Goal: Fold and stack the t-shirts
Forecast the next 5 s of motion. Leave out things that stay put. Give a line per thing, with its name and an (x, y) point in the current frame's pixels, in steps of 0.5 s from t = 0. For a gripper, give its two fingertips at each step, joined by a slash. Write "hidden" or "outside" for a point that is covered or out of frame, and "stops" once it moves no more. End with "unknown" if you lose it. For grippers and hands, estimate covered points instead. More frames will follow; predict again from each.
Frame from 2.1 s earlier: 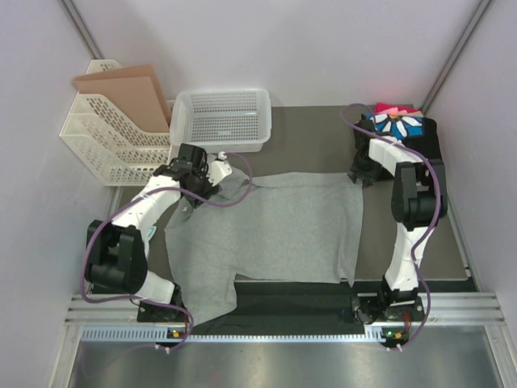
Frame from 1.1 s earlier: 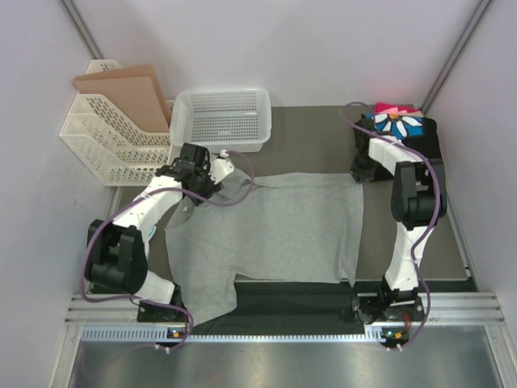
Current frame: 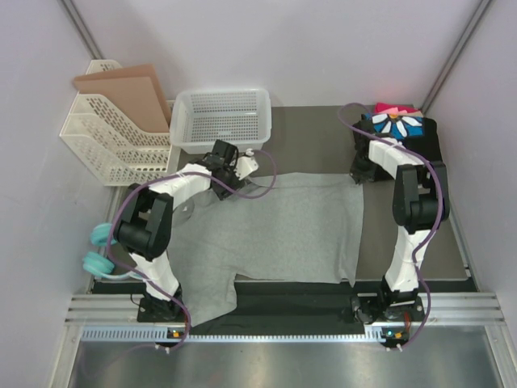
grey t-shirt: (259, 234) (259, 234) (259, 234) (259, 234) (259, 234) (259, 234) (259, 234) (259, 232) (259, 231) (259, 225) (261, 222)
robot's left gripper: (216, 179)/(225, 193) (207, 179)/(215, 191) (198, 179)/(205, 189) (198, 182)/(205, 191) (198, 183)/(203, 189) (201, 186)/(201, 186) (200, 184)/(200, 184) (197, 170)/(197, 170) (202, 157)/(202, 157) (184, 135)/(184, 135) (185, 136)/(185, 136)
robot's right gripper: (359, 183)/(359, 183) (359, 183)/(359, 183) (359, 183)/(359, 183) (359, 183)/(359, 183) (359, 183)/(360, 183) (359, 183)/(360, 183) (359, 183)/(359, 183) (362, 176)/(362, 176) (367, 169)/(368, 169) (367, 168)/(367, 168) (363, 158)/(363, 158)

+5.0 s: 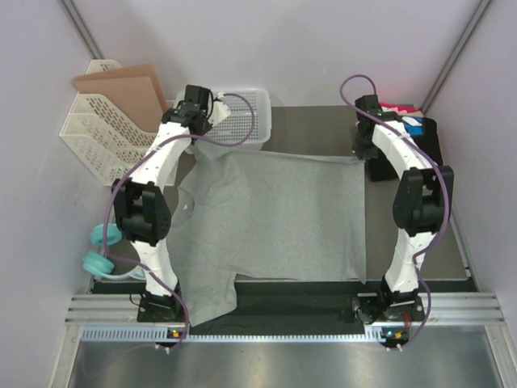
grey t-shirt: (261, 222) (261, 221) (261, 224) (261, 232) (261, 241) stops
robot's left gripper: (185, 134)/(185, 134) (190, 127)/(190, 127) (187, 135)/(187, 135) (192, 179)/(192, 179) (188, 226)/(188, 226) (185, 235)/(196, 248) (202, 207)/(208, 214) (177, 205)/(182, 208) (198, 183)/(202, 185) (196, 202)/(201, 204) (189, 193)/(200, 196)
robot's right gripper: (363, 158)/(363, 158) (363, 162)/(363, 162) (366, 154)/(367, 154) (371, 178)/(372, 178) (374, 202)/(374, 202) (366, 209)/(382, 214) (355, 185)/(369, 190) (345, 193)/(358, 197) stops

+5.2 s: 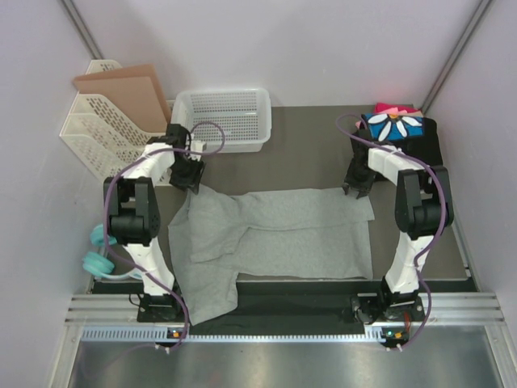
grey t-shirt: (261, 241) (261, 241) (260, 239) (261, 237) (261, 237) (261, 236) (262, 234) (262, 234) (262, 233) (264, 225) (264, 220)
robot's left gripper: (187, 190)/(198, 193) (197, 194)/(198, 194) (176, 189)/(176, 189) (172, 185)/(187, 189) (211, 200)/(223, 210) (202, 217)/(212, 225) (204, 188)/(214, 196) (194, 208)/(203, 214) (194, 208)/(203, 214) (196, 196)/(205, 200) (200, 184)/(208, 188)
robot's right gripper: (349, 194)/(358, 197) (352, 195)/(358, 197) (354, 195)/(358, 196) (352, 193)/(360, 196) (351, 188)/(365, 193) (341, 207)/(356, 211) (334, 195)/(347, 198) (334, 193)/(346, 196) (336, 194)/(346, 197) (337, 189)/(347, 192) (337, 174)/(348, 178)

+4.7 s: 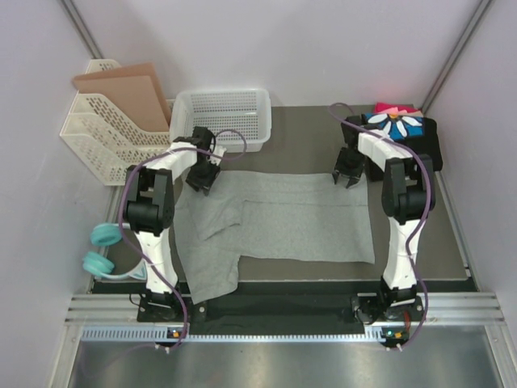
robot's left gripper: (199, 191)/(207, 195) (197, 172)/(206, 177) (186, 221)/(193, 231) (209, 260)/(211, 273) (230, 265)/(232, 281) (235, 267)/(237, 277) (239, 251)/(244, 269) (202, 248)/(206, 269) (206, 258)/(206, 281) (206, 254)/(207, 276) (180, 261)/(183, 281)
robot's right gripper: (338, 183)/(347, 186) (340, 169)/(355, 175) (348, 207)/(367, 213) (348, 236)/(367, 242) (348, 237)/(369, 244) (349, 235)/(371, 242) stops

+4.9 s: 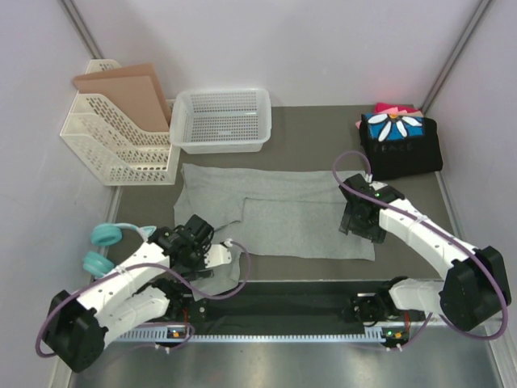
grey t-shirt: (264, 219) (264, 219) (264, 219) (264, 219) (265, 218) (269, 215) (271, 214) (271, 213) (271, 212) stops
robot's left gripper: (185, 256)/(188, 277) (187, 255)/(190, 275) (192, 257)/(194, 277) (195, 262)/(191, 282) (194, 270)/(194, 270) (196, 248)/(196, 248) (190, 241)/(190, 241) (186, 238)/(186, 238) (181, 232)/(181, 232) (178, 234)/(178, 234) (192, 207)/(192, 207)
robot's right gripper: (349, 232)/(372, 239) (349, 232)/(372, 239) (349, 232)/(372, 239) (349, 232)/(372, 239) (349, 232)/(372, 239) (347, 237)/(369, 242) (352, 248)/(368, 252) (353, 248)/(353, 248) (358, 248)/(358, 248) (360, 250)/(361, 250) (359, 221)/(359, 221)

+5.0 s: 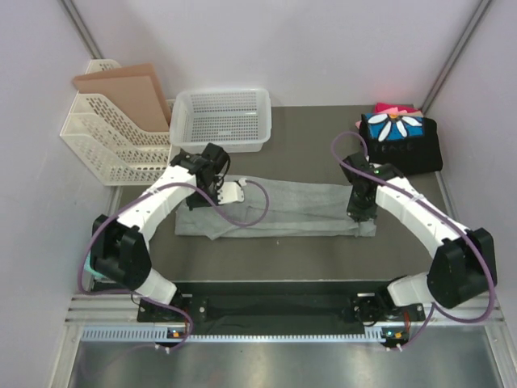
robot's left gripper: (192, 205)/(192, 205) (190, 193)/(190, 193) (193, 177)/(195, 183) (187, 161)/(193, 177) (188, 205)/(192, 217) (187, 204)/(191, 214) (181, 210)/(185, 219) (174, 193)/(180, 204) (187, 185)/(193, 195) (194, 188)/(200, 196) (193, 180)/(199, 189)
robot's right gripper: (359, 219)/(359, 219) (361, 213)/(361, 213) (357, 202)/(364, 203) (365, 182)/(382, 186) (337, 219)/(352, 221) (343, 209)/(356, 211) (353, 191)/(364, 193) (358, 186)/(371, 189) (356, 201)/(370, 205) (362, 203)/(377, 208) (364, 204)/(370, 207)

